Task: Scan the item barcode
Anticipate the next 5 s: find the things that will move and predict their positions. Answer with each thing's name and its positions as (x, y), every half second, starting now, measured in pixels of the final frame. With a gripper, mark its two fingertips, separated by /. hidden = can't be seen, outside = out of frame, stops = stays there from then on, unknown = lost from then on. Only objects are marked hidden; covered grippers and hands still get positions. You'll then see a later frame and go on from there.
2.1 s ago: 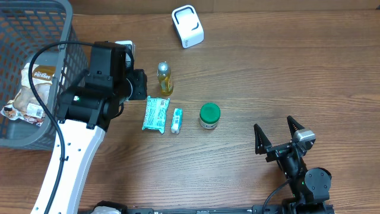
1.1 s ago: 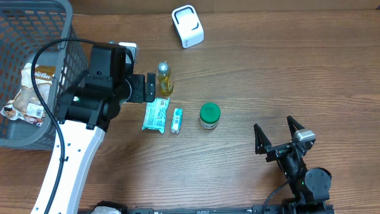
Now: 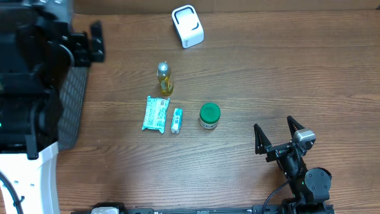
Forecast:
brown and cream snack bag: hidden (31, 94) (31, 94) (31, 94) (31, 94) (31, 94) (31, 94) (31, 94) (32, 93) (38, 91) (68, 85)
robot's left gripper: (42, 22)/(92, 22) outside/(20, 15) outside/(3, 35) outside/(1, 49) outside outside/(22, 69) (12, 92)/(45, 87) (21, 104)/(51, 98) (29, 107)/(47, 103) (28, 91)/(35, 89) outside

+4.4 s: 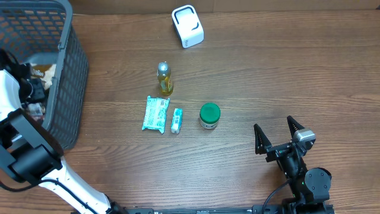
brown and cream snack bag: (32, 92) (62, 86) (93, 81) (123, 76) (127, 97) (130, 112) (133, 117) (134, 117) (134, 117) (137, 115) (138, 115)
flat teal packet: (156, 114) (156, 114) (156, 114) (156, 114) (156, 114) (156, 114) (158, 113) (159, 113) (159, 113) (161, 112) (164, 112)
robot's left gripper: (34, 99)/(41, 97) outside (64, 45)/(73, 44) (119, 87)/(128, 85) (125, 107)/(131, 105) (131, 121)/(136, 119) (136, 120)/(141, 119) (137, 121)/(142, 119) (128, 119)/(134, 118) (135, 122)/(141, 121) (138, 122)/(145, 120)

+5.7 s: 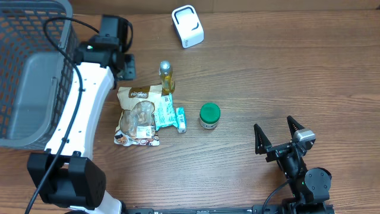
robot's left gripper: (109, 71)/(123, 70) (77, 74)/(109, 68) stops

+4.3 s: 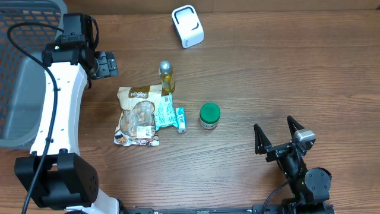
robot's right gripper: (258, 126)/(287, 117) (258, 126)/(287, 117) (258, 126)/(287, 117) (258, 126)/(287, 117) (258, 126)/(287, 117) (258, 126)/(287, 117) (258, 126)/(287, 117) (258, 126)/(287, 117) (258, 126)/(287, 118) (256, 129)/(284, 122) (273, 118)/(305, 115)

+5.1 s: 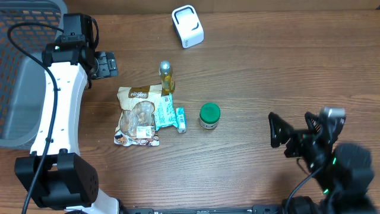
robot's right gripper: (273, 115)/(305, 113) (267, 96)/(300, 101) (246, 95)/(274, 106) (239, 93)/(268, 107) (230, 90)/(257, 106) (204, 101)/(231, 114) (194, 111)/(220, 121) (198, 113)/(221, 122) (197, 112)/(223, 122) (200, 112)/(220, 120) (203, 113)/(219, 119)

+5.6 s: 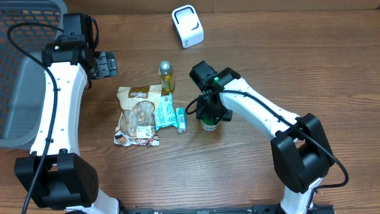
robot's right gripper: (204, 117)/(220, 118) (201, 117)/(223, 116) (199, 118)/(227, 116) (201, 111)/(229, 111) (202, 106)/(230, 108) stops

